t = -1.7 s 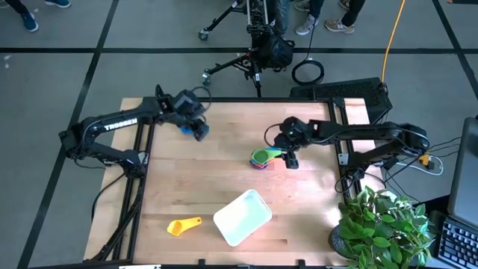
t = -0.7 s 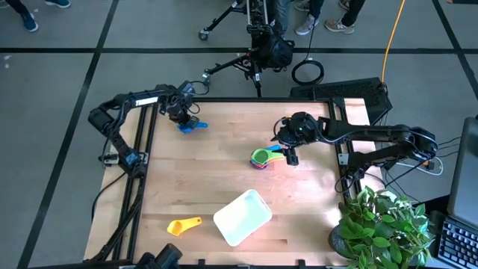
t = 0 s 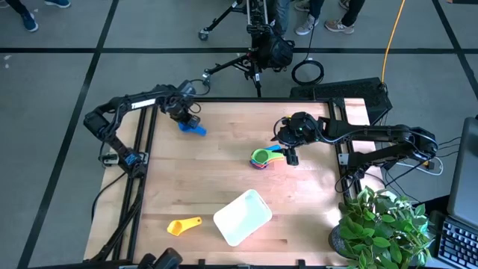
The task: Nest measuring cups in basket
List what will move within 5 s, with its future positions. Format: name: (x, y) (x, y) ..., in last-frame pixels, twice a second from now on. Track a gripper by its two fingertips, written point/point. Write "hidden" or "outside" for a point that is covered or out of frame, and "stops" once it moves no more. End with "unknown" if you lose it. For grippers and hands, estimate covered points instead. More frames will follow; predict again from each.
blue measuring cup: (191, 128) (191, 128) (190, 128) (192, 129) (197, 129) (209, 126) (223, 124) (228, 126) (233, 127) stops
robot's left gripper: (184, 122)/(187, 124) (180, 115)/(187, 119) (182, 117)/(187, 121) (182, 122)/(185, 124) (186, 126)/(187, 127) (197, 123)/(198, 123) (211, 122)/(211, 122) (217, 123)/(218, 124) (219, 125)/(220, 126) stops
robot's right gripper: (272, 150)/(271, 141) (272, 150)/(271, 141) (272, 149)/(271, 139) (272, 149)/(271, 139) (271, 149)/(271, 139) (260, 132)/(261, 122) (246, 133)/(247, 121) (237, 132)/(240, 116) (237, 130)/(238, 120) (238, 127)/(239, 122) (241, 129)/(241, 123)

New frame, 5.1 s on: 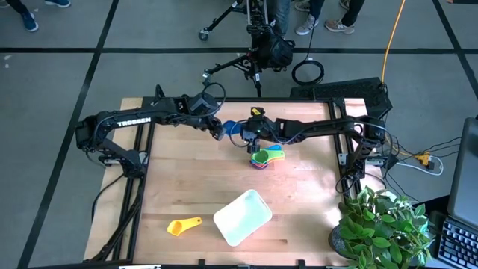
blue measuring cup: (236, 128) (248, 137) (266, 152) (265, 154) (265, 155) (261, 155) stops
robot's left gripper: (219, 124)/(223, 128) (216, 119)/(220, 124) (226, 132)/(228, 139) (227, 134)/(229, 142) (227, 135)/(229, 142) (226, 135)/(228, 143) (197, 167)/(199, 174) (176, 201)/(179, 207) (173, 216)/(176, 223) (173, 218)/(176, 225) (177, 221)/(177, 222)
robot's right gripper: (242, 129)/(242, 124) (256, 140)/(256, 134) (275, 154)/(274, 149) (275, 156)/(274, 150) (274, 158)/(273, 152) (274, 158)/(272, 149) (276, 151)/(275, 141) stops

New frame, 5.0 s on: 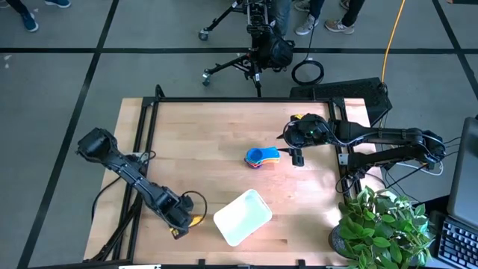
yellow measuring cup: (184, 224) (203, 202) (222, 179) (240, 157) (241, 156) (242, 156) (243, 155) (245, 152) (254, 148) (263, 148) (263, 151)
robot's left gripper: (177, 221)/(177, 222) (188, 190)/(188, 191) (212, 159)/(212, 159) (230, 156)/(230, 157) (232, 155)/(233, 156) (232, 155)/(232, 156) (232, 154)/(233, 157) (230, 148)/(233, 155) (225, 131)/(228, 139) (232, 137)/(234, 145) (233, 138)/(235, 146)
robot's right gripper: (278, 149)/(277, 138) (277, 147)/(277, 136) (260, 153)/(258, 139) (253, 160)/(250, 145) (250, 160)/(247, 147) (249, 157)/(248, 150) (250, 155)/(248, 149) (252, 154)/(250, 148) (262, 148)/(261, 142) (271, 151)/(271, 145) (270, 153)/(269, 147)

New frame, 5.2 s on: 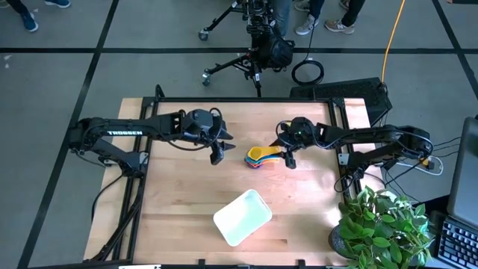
robot's left gripper: (233, 138)/(235, 146) (233, 140)/(235, 147) (234, 144)/(235, 152) (234, 147)/(234, 155) stops
robot's right gripper: (269, 154)/(269, 147) (271, 157)/(270, 143) (268, 158)/(265, 143) (268, 160)/(266, 146) (267, 164)/(265, 149) (268, 163)/(266, 150) (268, 161)/(267, 153) (272, 165)/(270, 152) (271, 161)/(269, 147) stops

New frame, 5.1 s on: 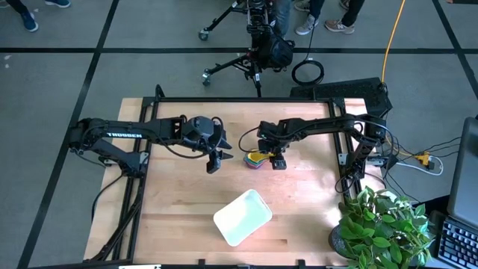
blue measuring cup: (258, 157) (258, 157) (258, 157) (259, 155) (257, 160) (252, 177) (249, 201) (245, 206) (242, 212) stops
yellow measuring cup: (260, 156) (260, 156) (260, 155) (260, 154) (259, 158) (256, 175) (252, 199) (248, 205) (243, 211) stops
green measuring cup: (258, 158) (257, 158) (257, 158) (257, 157) (255, 162) (250, 178) (247, 203) (245, 208) (242, 213) stops
stack of multicolored measuring cups: (258, 160) (257, 160) (257, 160) (256, 158) (254, 163) (249, 180) (245, 204) (243, 209) (241, 213) stops
robot's left gripper: (232, 148)/(232, 157) (232, 148)/(232, 157) (231, 149)/(232, 157) (229, 148)/(230, 157) (215, 140)/(216, 148) (205, 140)/(207, 147) stops
robot's right gripper: (269, 161)/(268, 152) (269, 160)/(268, 155) (269, 161)/(268, 156) (269, 158)/(268, 152) (269, 161)/(268, 155) (262, 178)/(260, 172) (260, 200)/(257, 194) (255, 210)/(251, 203) (252, 211)/(249, 206) (253, 214)/(249, 206) (256, 215)/(250, 203)

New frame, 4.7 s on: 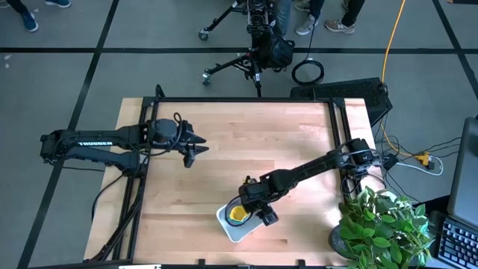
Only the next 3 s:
robot's left gripper: (207, 142)/(209, 149) (207, 143)/(209, 149) (196, 142)/(196, 143) (193, 145)/(193, 145) (196, 152)/(196, 152) stops
robot's right gripper: (255, 215)/(250, 205) (255, 213)/(249, 200) (271, 153)/(271, 150) (302, 143)/(302, 143) (301, 147)/(301, 147) stops

